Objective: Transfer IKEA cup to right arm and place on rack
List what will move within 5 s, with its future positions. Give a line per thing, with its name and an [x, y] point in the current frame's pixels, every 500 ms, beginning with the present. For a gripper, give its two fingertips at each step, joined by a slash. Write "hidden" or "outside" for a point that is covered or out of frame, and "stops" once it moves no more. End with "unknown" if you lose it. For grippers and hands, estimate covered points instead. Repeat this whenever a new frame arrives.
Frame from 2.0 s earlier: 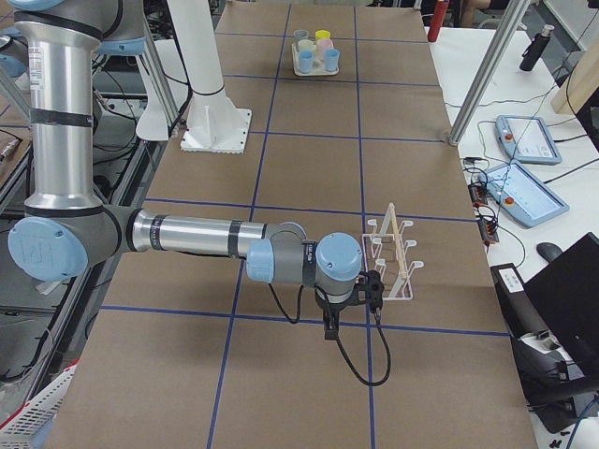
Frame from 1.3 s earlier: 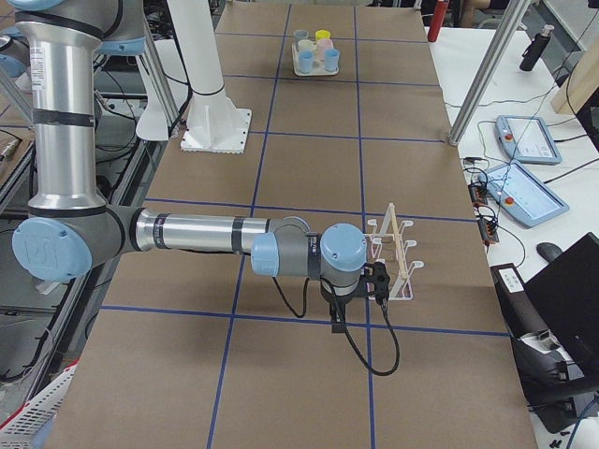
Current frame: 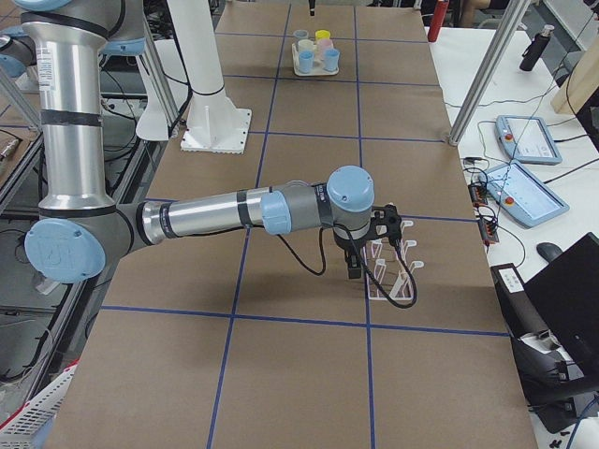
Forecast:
grey cup: [300, 38] [300, 38] [300, 38] [301, 38] [302, 38] [303, 35] [304, 26] [305, 16] [316, 12] [339, 12] [362, 13]
robot's left gripper: [312, 9]/[312, 15] [306, 17]/[306, 23] [303, 23]/[302, 30] [302, 28]/[302, 33] [304, 32]/[304, 35] [302, 32]/[302, 32] [298, 22]/[298, 22] [299, 10]/[299, 10] outside outside [360, 4]/[360, 4]
robot's right gripper: [349, 239]/[353, 271] [354, 230]/[357, 261] [354, 227]/[358, 259] [353, 226]/[358, 257] [353, 226]/[358, 257] [353, 222]/[358, 253] [355, 216]/[360, 246] [360, 208]/[366, 238] [374, 182]/[380, 212] [381, 160]/[386, 187] [387, 140]/[389, 166]

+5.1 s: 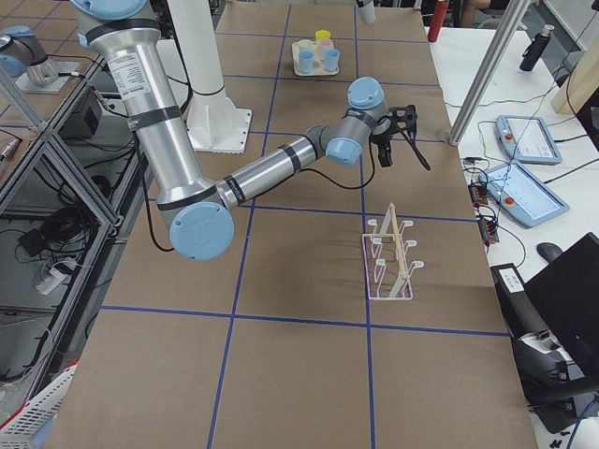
grey cup: [366, 13] [370, 19] [366, 20] [358, 25] [353, 34] [356, 39] [358, 44] [360, 46] [359, 48] stops
robot's left gripper: [361, 8]/[361, 8] [364, 20]/[364, 20] [359, 30]/[360, 29] [350, 32]/[350, 32] [345, 41]/[345, 40] [347, 46]/[347, 46] [349, 51]/[349, 50] [351, 53]/[352, 52] [350, 56]/[351, 55] [346, 59]/[346, 59] [345, 59]/[346, 58]
robot's right gripper: [388, 136]/[388, 162] [386, 102]/[380, 128] [379, 63]/[370, 89] [372, 45]/[363, 73] [365, 44]/[356, 71] [360, 43]/[352, 69] stops

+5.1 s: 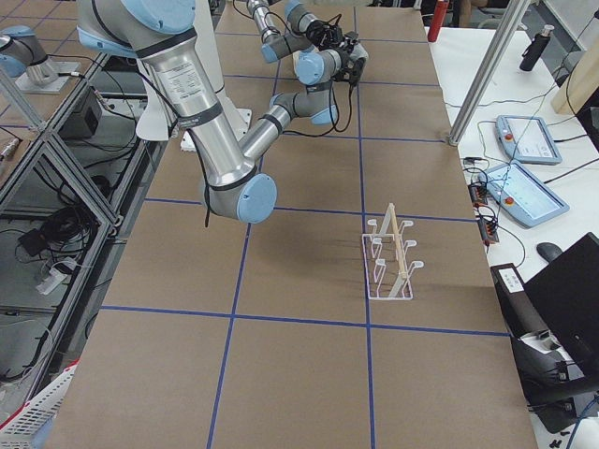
grey cup: [357, 52] [359, 55] [362, 57] [366, 61] [389, 85] [413, 108] [436, 134] [445, 172] [444, 213] [441, 235] [439, 251]
robot's left gripper: [345, 59]/[345, 58] [344, 59]/[345, 59] [341, 64]/[347, 52] [336, 66]/[348, 43] [336, 68]/[346, 46] [340, 71]/[346, 51] [341, 68]/[343, 58] [340, 59]/[343, 57] stops
robot's right gripper: [357, 42]/[349, 67] [357, 45]/[350, 65] [359, 46]/[353, 66] [366, 48]/[361, 67] [382, 59]/[378, 79] [409, 90]/[407, 111] [434, 126]/[435, 147] [450, 163]/[452, 182] [444, 206]/[447, 224] [440, 236]/[443, 254] [439, 242]/[443, 260]

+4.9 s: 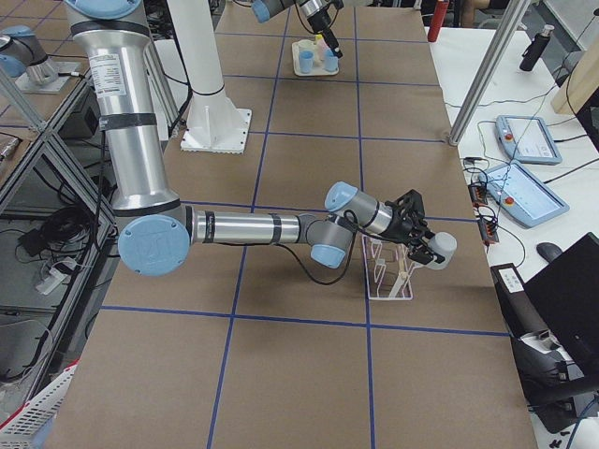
grey cup: [439, 251] [436, 253] [433, 255] [430, 258] [426, 261] [421, 265] [417, 268] stops
robot's left gripper: [338, 55]/[341, 57] [338, 55]/[341, 57] [338, 55]/[341, 58] [338, 55]/[341, 58] [338, 56]/[341, 58] [337, 55]/[341, 58] [337, 55]/[340, 58] [337, 54]/[340, 57] [339, 46]/[343, 49] [338, 26]/[340, 31] [324, 16]/[324, 24]
robot's right gripper: [439, 241]/[443, 260] [436, 244]/[440, 263] [432, 246]/[436, 264] [430, 248]/[433, 266] [428, 252]/[431, 270] [427, 252]/[430, 271] [425, 249]/[429, 273] [427, 236]/[432, 261] [437, 205]/[440, 232] [431, 158]/[431, 185] [410, 132]/[408, 161]

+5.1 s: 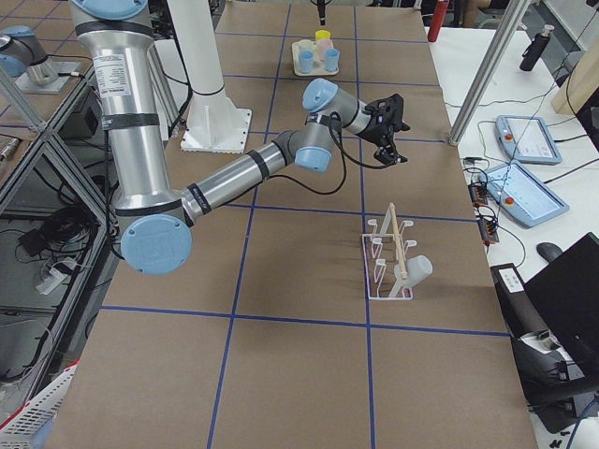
yellow cup: [322, 38] [322, 38] [322, 38] [322, 38] [322, 38] [322, 38] [322, 38] [322, 37] [321, 36] [323, 31] [332, 18]
robot's left gripper: [322, 17]/[323, 25] [318, 21]/[319, 30] [324, 14]/[324, 23] [328, 16]/[328, 24] [330, 19]/[330, 27] [328, 23]/[328, 30] [325, 26]/[324, 33] [322, 30]/[321, 35] [322, 35]/[321, 35] [323, 25]/[322, 25] [327, 12]/[327, 12]
robot's right gripper: [407, 131]/[405, 160] [394, 118]/[389, 147] [385, 106]/[380, 134] [382, 104]/[377, 132] stops

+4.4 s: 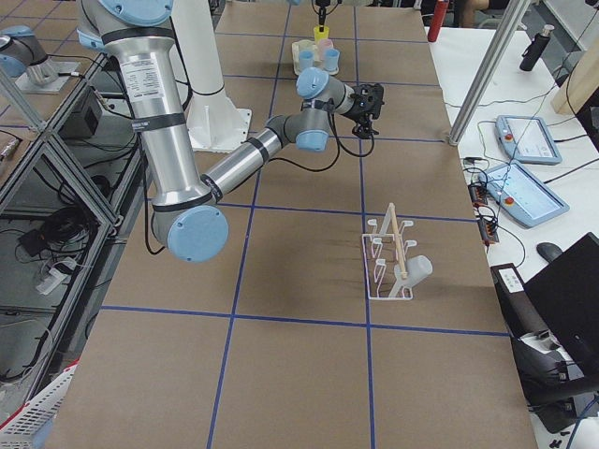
yellow cup: [321, 35] [330, 22] [344, 9] [365, 11] [372, 19] [371, 26] [365, 32] [355, 37] [352, 41] [351, 44] [350, 48]
robot's left gripper: [322, 30]/[322, 31] [325, 14]/[325, 15] [343, 2]/[343, 2] outside [367, 23]/[367, 23] [367, 30]/[367, 29] [361, 37]/[362, 36] [349, 44]/[349, 44] [345, 50]/[346, 50] [346, 52]/[346, 52] [343, 56]/[344, 55]
robot's right gripper: [382, 105]/[377, 133] [381, 106]/[376, 133] [379, 106]/[374, 133] [376, 104]/[371, 131] [374, 90]/[367, 117] [364, 67]/[356, 93] [358, 49]/[350, 74] [358, 41]/[348, 65] stops

